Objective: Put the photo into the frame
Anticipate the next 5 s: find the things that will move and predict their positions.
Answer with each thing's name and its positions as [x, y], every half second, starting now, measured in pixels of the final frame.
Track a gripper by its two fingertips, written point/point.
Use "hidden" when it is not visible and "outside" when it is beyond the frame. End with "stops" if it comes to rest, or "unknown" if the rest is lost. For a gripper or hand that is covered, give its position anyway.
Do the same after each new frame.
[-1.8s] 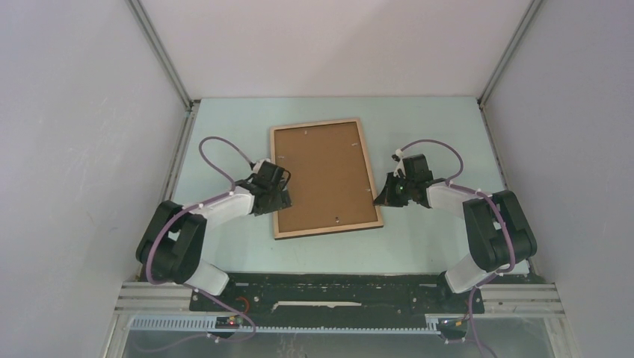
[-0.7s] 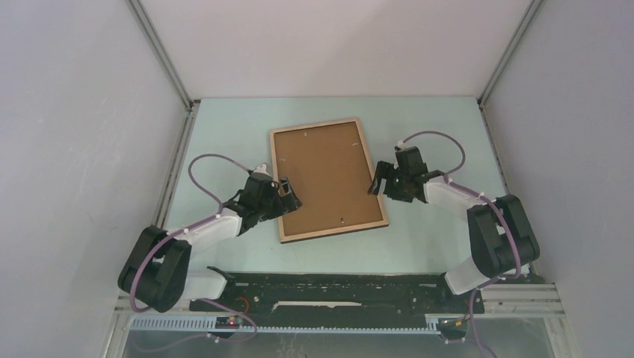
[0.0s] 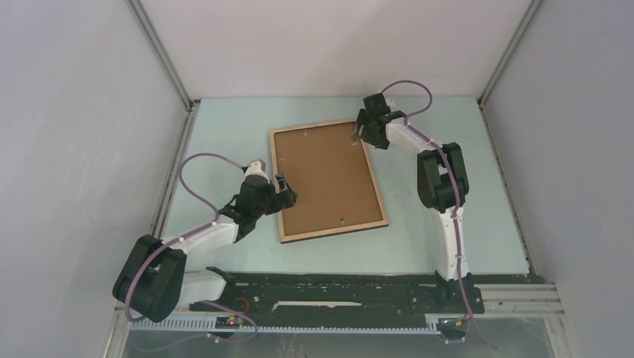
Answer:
robot's left gripper: [273, 201]/[295, 195] [273, 203]/[295, 196] [273, 203]/[295, 196] [272, 202]/[294, 195] [272, 202]/[294, 195] [272, 202]/[294, 195] [273, 201]/[294, 194] [273, 201]/[294, 193] [273, 199]/[294, 192] [255, 169]/[275, 156] [261, 171]/[278, 161]
robot's right gripper: [357, 139]/[376, 145] [353, 143]/[371, 148] [357, 144]/[366, 146] [359, 144]/[364, 145] [352, 147]/[367, 149] [350, 137]/[364, 139] [351, 143]/[364, 145] [357, 144]/[360, 144] [357, 144]/[360, 144] [357, 149]/[360, 149] [359, 149]/[359, 149]

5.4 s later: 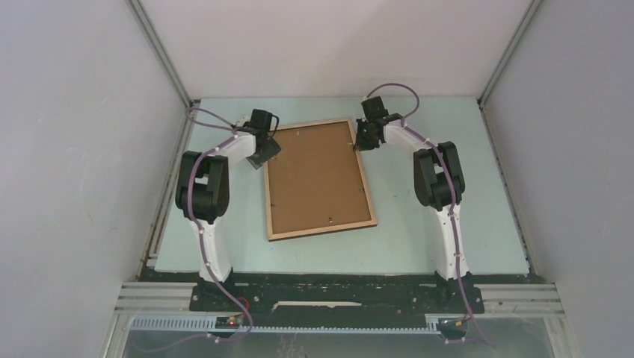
wooden picture frame with photo: [315, 177] [315, 177] [315, 177] [315, 177] [320, 178] [355, 183] [361, 188] stops
robot's left gripper: [261, 165]/[273, 155] [262, 166]/[275, 156] [263, 164]/[268, 161] [263, 163]/[267, 160] [269, 170]/[275, 164] [315, 211]/[328, 203] [296, 174]/[318, 168] [290, 161]/[310, 159] [292, 170]/[310, 164] stops
robot's right gripper: [359, 149]/[359, 149] [359, 149]/[359, 149] [358, 149]/[358, 149] [358, 150]/[358, 150] [360, 149]/[360, 149] [355, 137]/[367, 136] [369, 143]/[388, 143] [404, 193]/[423, 201] [417, 200]/[432, 208] [415, 197]/[429, 207] [418, 201]/[425, 207]

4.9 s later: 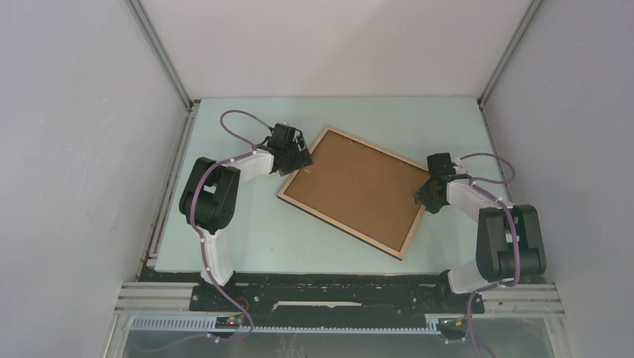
wooden picture frame with photo: [361, 188] [356, 187] [358, 195] [357, 195] [355, 194] [355, 195] [355, 196] [355, 196] [351, 198] [348, 197] [346, 196]
robot's left gripper: [296, 170]/[312, 163] [291, 171]/[305, 161] [290, 190]/[303, 180] [290, 190]/[303, 181] [287, 190]/[300, 181] [285, 191]/[298, 181] [288, 192]/[301, 183] [288, 192]/[301, 183] [285, 204]/[306, 197] [281, 192]/[300, 183] [279, 208]/[295, 195]
robot's right gripper: [418, 201]/[425, 208] [412, 197]/[419, 201] [413, 200]/[423, 204] [416, 202]/[423, 204] [412, 198]/[418, 199] [408, 190]/[417, 192] [415, 200]/[421, 201] [419, 201]/[419, 201] [402, 192]/[420, 195] [395, 173]/[411, 179] [394, 175]/[410, 181]

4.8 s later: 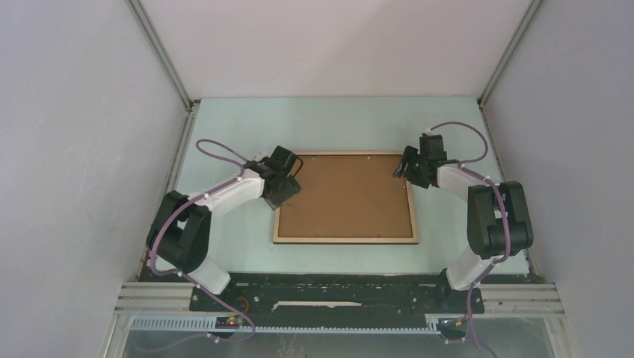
wooden picture frame with photo: [346, 196] [346, 196] [346, 196] [345, 196] [345, 196] [345, 196] [345, 196] [345, 196] [352, 198] [362, 195] [363, 188]
robot's left gripper: [281, 204]/[295, 193] [272, 207]/[289, 195] [272, 210]/[287, 201] [275, 210]/[286, 205] [278, 205]/[279, 205] [262, 187]/[286, 183] [248, 188]/[272, 180] [226, 187]/[248, 180] [223, 190]/[246, 182] [254, 208]/[270, 194] [306, 204]/[309, 193]
robot's right gripper: [395, 175]/[410, 181] [395, 175]/[410, 181] [395, 175]/[410, 181] [395, 175]/[410, 181] [395, 175]/[410, 181] [395, 176]/[413, 183] [348, 200]/[365, 191] [325, 242]/[329, 232] [328, 237]/[328, 237] [326, 215]/[326, 215] [324, 210]/[324, 210]

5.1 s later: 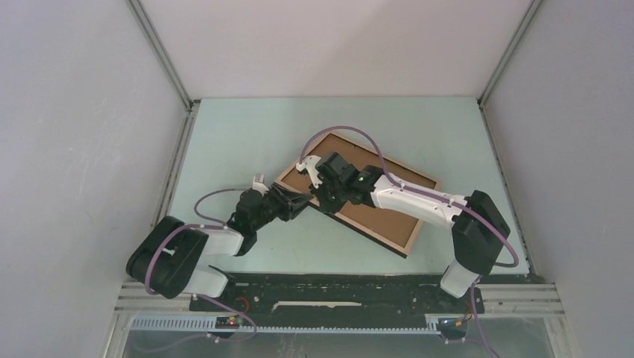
wooden picture frame with photo: [363, 188] [364, 186] [358, 184] [358, 156] [323, 159] [269, 182] [263, 182] [256, 183] [255, 186] stops
robot's left gripper: [310, 199]/[311, 196] [312, 195]/[312, 192] [307, 193]/[307, 191] [267, 181]/[276, 168] [214, 184]/[229, 172] [210, 192]/[226, 180] [209, 193]/[225, 182] [212, 193]/[229, 181] [212, 192]/[230, 180] [209, 190]/[231, 179] [192, 180]/[216, 170]
robot's right gripper: [324, 208]/[324, 207] [343, 236]/[359, 214] [367, 218]/[370, 214] [370, 196]/[374, 191] [319, 146]/[325, 143] [283, 146]/[287, 146] [275, 151]/[277, 152] [286, 154]/[288, 155] [302, 150]/[318, 149] [368, 163]/[394, 156] [434, 191]/[462, 179]

